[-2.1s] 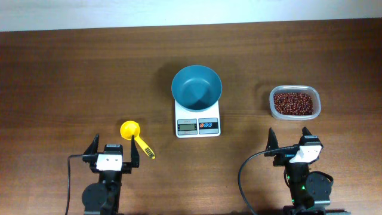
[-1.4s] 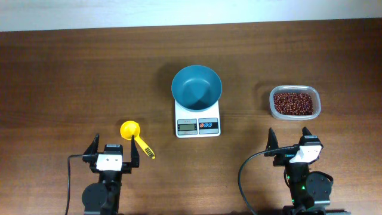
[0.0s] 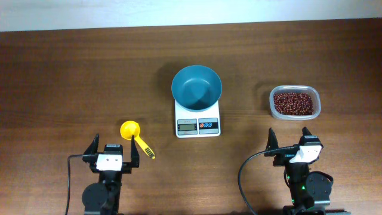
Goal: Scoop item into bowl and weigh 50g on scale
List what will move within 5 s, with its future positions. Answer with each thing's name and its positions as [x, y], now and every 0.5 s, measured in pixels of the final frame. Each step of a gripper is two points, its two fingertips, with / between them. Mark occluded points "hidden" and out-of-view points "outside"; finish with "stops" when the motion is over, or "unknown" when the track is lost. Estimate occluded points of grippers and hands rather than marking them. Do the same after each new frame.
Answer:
yellow measuring scoop: [135, 137] [135, 137] [135, 137] [135, 137] [135, 137] [135, 137] [136, 138] [131, 137] [124, 134] [125, 139] [135, 129]
robot's left gripper: [99, 134]/[133, 136] [104, 130]/[137, 135] [83, 120]/[124, 125] [107, 106]/[141, 115] [104, 137]/[133, 128] [105, 142]/[128, 131] [122, 139]/[126, 136] [122, 127]/[122, 127] [109, 129]/[109, 129] [114, 131]/[114, 131] [124, 130]/[124, 130]
robot's right gripper: [272, 129]/[303, 128] [272, 129]/[303, 128] [272, 129]/[303, 128] [272, 129]/[303, 128] [272, 129]/[303, 128] [272, 129]/[303, 128] [272, 129]/[303, 128] [272, 129]/[303, 128] [272, 129]/[303, 128] [266, 128]/[290, 129] [237, 157]/[245, 148]

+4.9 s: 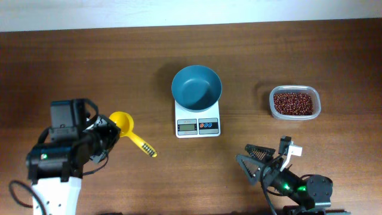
yellow measuring scoop: [130, 131] [155, 120] [177, 107] [199, 93] [201, 89] [201, 91] [201, 93] [205, 95] stops
robot's left gripper: [118, 131]/[118, 131] [144, 121]/[144, 121] [182, 105]/[182, 105] [197, 96]/[197, 96] [189, 89]/[189, 89] [189, 92]/[190, 92] [189, 93]/[189, 93] [193, 97]/[193, 96] [193, 97]/[193, 96] [194, 97]/[194, 97] [193, 100]/[196, 95]
robot's right gripper: [238, 154]/[247, 146] [238, 157]/[249, 154] [257, 181]/[284, 169] [253, 127]/[274, 120] [239, 130]/[249, 123] [218, 120]/[226, 114] [217, 113]/[223, 108] [217, 108]/[220, 106] stops

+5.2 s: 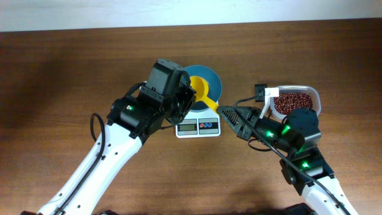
yellow measuring scoop: [205, 95] [205, 95] [222, 83] [260, 101] [289, 126] [297, 132] [299, 129] [299, 125] [300, 122] stops
robot's left gripper: [194, 97]/[194, 97] [193, 98]/[199, 88] [168, 91]/[195, 74] [101, 131]/[135, 117] [132, 142]/[162, 133] [187, 137]/[187, 137] [211, 134]/[211, 134] [208, 130]/[208, 130] [206, 125]/[206, 125] [204, 123]/[204, 123] [203, 125]/[203, 125]
robot's right gripper: [218, 108]/[218, 108] [218, 108]/[218, 108] [235, 97]/[235, 97] [271, 118]/[271, 118] [299, 144]/[299, 144] [303, 147]/[303, 147] [304, 141]/[304, 141] [306, 135]/[306, 135] stops

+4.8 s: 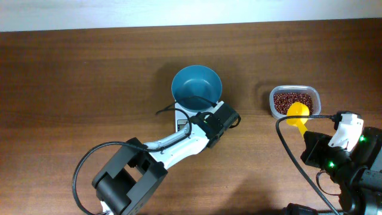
yellow measuring scoop: [300, 121] [301, 120] [301, 118] [298, 115] [297, 105] [297, 104] [297, 100] [298, 99] [297, 100] [297, 103] [297, 103]
robot's left gripper: [203, 125]/[203, 125] [203, 129]/[203, 129] [198, 121]/[198, 121] [136, 96]/[142, 96] [138, 102]/[162, 101] [154, 124]/[154, 124] [168, 142]/[168, 142] [156, 133]/[176, 155] [156, 132]/[177, 156] [156, 131]/[177, 156] [149, 133]/[171, 158]
robot's right gripper: [306, 134]/[306, 134] [307, 133]/[307, 133] [307, 130]/[308, 131] [302, 128]/[302, 128] [302, 112]/[302, 112] [302, 110]/[302, 110] [303, 105]/[303, 105] [303, 105]/[303, 105] [302, 105]/[304, 106] [302, 109]/[302, 109] [302, 110]/[302, 110]

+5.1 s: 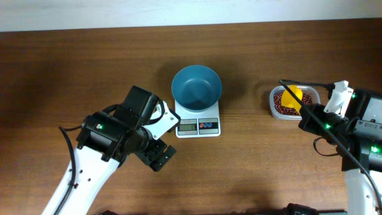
yellow measuring scoop: [297, 103] [297, 103] [297, 103] [300, 109] [304, 108] [308, 105] [312, 103] [307, 103] [302, 104] [294, 103] [287, 102]
clear container of red beans: [295, 102] [295, 102] [295, 102] [295, 102] [295, 102] [295, 102] [295, 102] [296, 102] [296, 102] [292, 101] [285, 101]
robot's right gripper: [302, 110]/[302, 110] [302, 110]/[302, 110] [302, 110]/[302, 110] [305, 112]/[305, 113] [320, 103]/[321, 103] [321, 102]/[322, 102] [316, 100]/[316, 100] [312, 100]/[312, 100] [309, 100]/[309, 100] [290, 101]/[290, 101] [284, 102]/[284, 102]

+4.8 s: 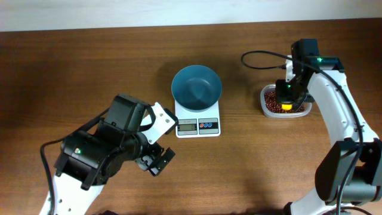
yellow measuring scoop: [287, 102] [287, 102] [286, 102] [286, 103] [284, 102] [283, 100] [281, 99] [283, 99] [284, 99] [288, 94] [258, 88]
clear container of red beans: [286, 100] [283, 101] [280, 102] [278, 102] stops
robot's right gripper: [285, 100]/[286, 100] [288, 102]/[288, 102] [291, 101]/[292, 101] [291, 102]/[291, 102] [295, 101]/[295, 101] [292, 100]/[292, 101] [290, 100]/[290, 100] [296, 100]/[296, 100] [301, 101]/[301, 101] [305, 99]/[306, 99] [285, 92]/[285, 92]

